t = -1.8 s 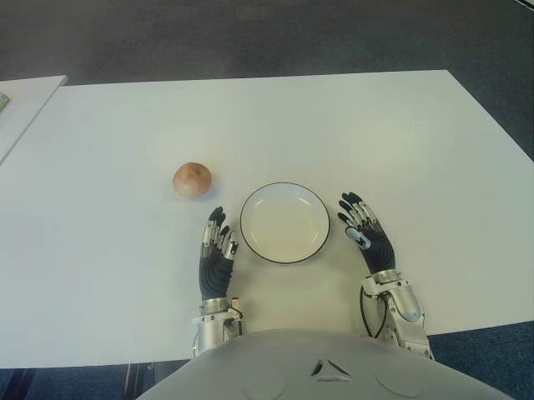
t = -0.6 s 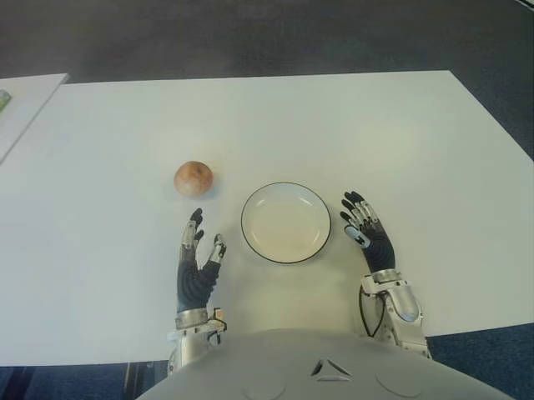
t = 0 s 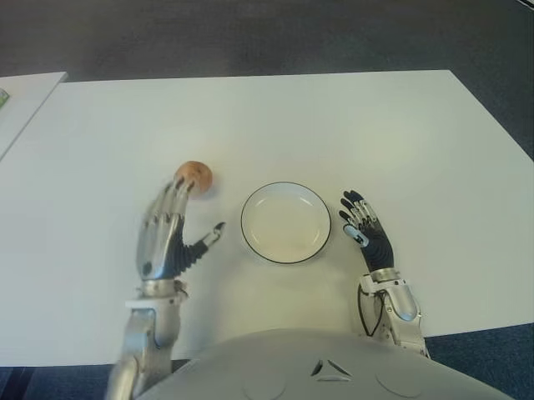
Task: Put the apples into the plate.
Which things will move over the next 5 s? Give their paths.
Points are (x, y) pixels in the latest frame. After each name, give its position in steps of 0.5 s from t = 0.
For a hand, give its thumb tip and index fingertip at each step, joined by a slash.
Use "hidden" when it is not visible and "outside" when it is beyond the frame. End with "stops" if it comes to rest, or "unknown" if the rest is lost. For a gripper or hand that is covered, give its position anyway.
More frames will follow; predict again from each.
left robot hand: (223, 224)/(193, 182) (214, 195)/(192, 144) (207, 188)/(196, 138) (205, 190)/(200, 144) (207, 195)/(202, 151) (210, 197)/(203, 156) (212, 195)/(205, 155) (215, 192)/(207, 153) (218, 187)/(209, 147) (220, 182)/(211, 143) (219, 182)/(209, 147)
right robot hand: (345, 227)/(351, 191) (339, 223)/(347, 187) (337, 221)/(346, 185) (337, 220)/(346, 182) (337, 220)/(346, 182) (337, 220)/(346, 182) (336, 221)/(345, 182) (336, 222)/(344, 182) (336, 222)/(345, 182) (338, 222)/(346, 182) (341, 221)/(350, 182)

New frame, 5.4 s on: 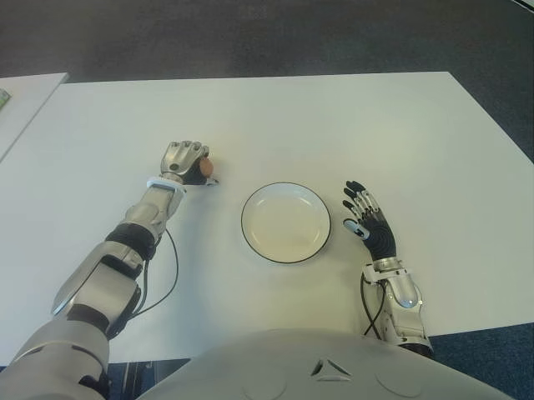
red-yellow apple: (196, 168) (195, 167) (194, 166) (193, 165) (208, 156) (222, 148) (242, 148) (268, 159) (295, 181) (298, 203) (297, 221)
left robot hand: (218, 182)/(207, 153) (218, 181)/(206, 152) (218, 179)/(205, 152) (219, 177)/(202, 152) (233, 171)/(218, 142) (248, 165)/(234, 132) (267, 168)/(255, 131) (291, 181)/(282, 140) (319, 206)/(311, 162) (319, 228)/(317, 185) (316, 247)/(318, 204)
right robot hand: (345, 221)/(354, 182) (348, 219)/(357, 180) (350, 217)/(360, 178) (352, 212)/(363, 176) (352, 212)/(364, 174) (351, 211)/(365, 173) (352, 210)/(366, 172) stops

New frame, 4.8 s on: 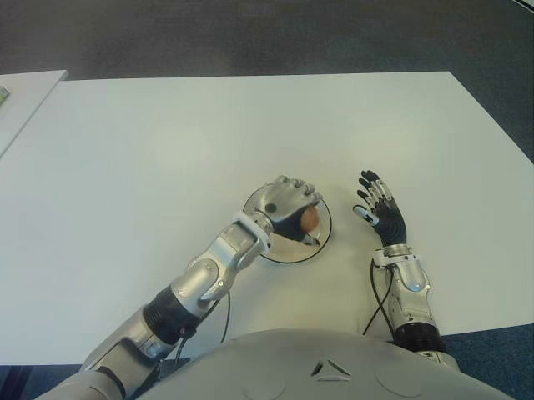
red-yellow apple: (300, 217) (293, 227) (290, 228) (288, 230) (287, 229) (283, 224) (281, 224) (280, 226) (279, 228) (278, 230) (275, 233)
left robot hand: (319, 243)/(320, 200) (312, 253)/(315, 209) (310, 255)/(311, 211) (308, 256)/(309, 212) (308, 255)/(309, 211) (305, 248)/(303, 206) (311, 243)/(302, 200) (315, 239)/(309, 189) (315, 237)/(311, 183) (300, 226)/(291, 177) (263, 201)/(239, 162)

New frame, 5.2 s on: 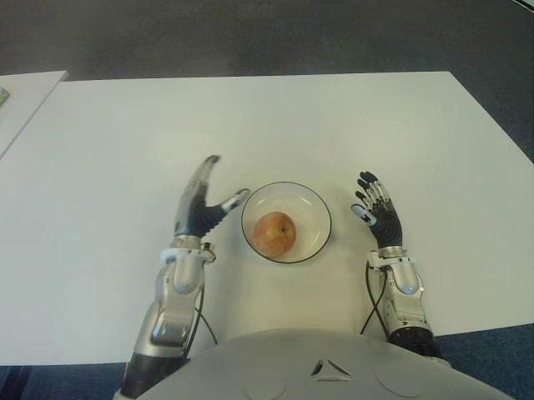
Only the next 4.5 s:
left robot hand: (248, 191)/(219, 157) (228, 198)/(196, 171) (227, 210)/(199, 188) (232, 220)/(208, 202) (236, 231)/(217, 211) (237, 240)/(220, 220) (236, 242)/(221, 217) (231, 240)/(218, 211) (222, 239)/(210, 210) (216, 238)/(205, 209)
right robot hand: (352, 206)/(367, 172) (348, 209)/(363, 172) (348, 210)/(362, 173) (351, 209)/(363, 173) (354, 219)/(363, 183) (355, 227)/(357, 193) (355, 232)/(353, 199) (352, 235)/(349, 203) (347, 232)/(347, 200) (345, 231)/(349, 198)

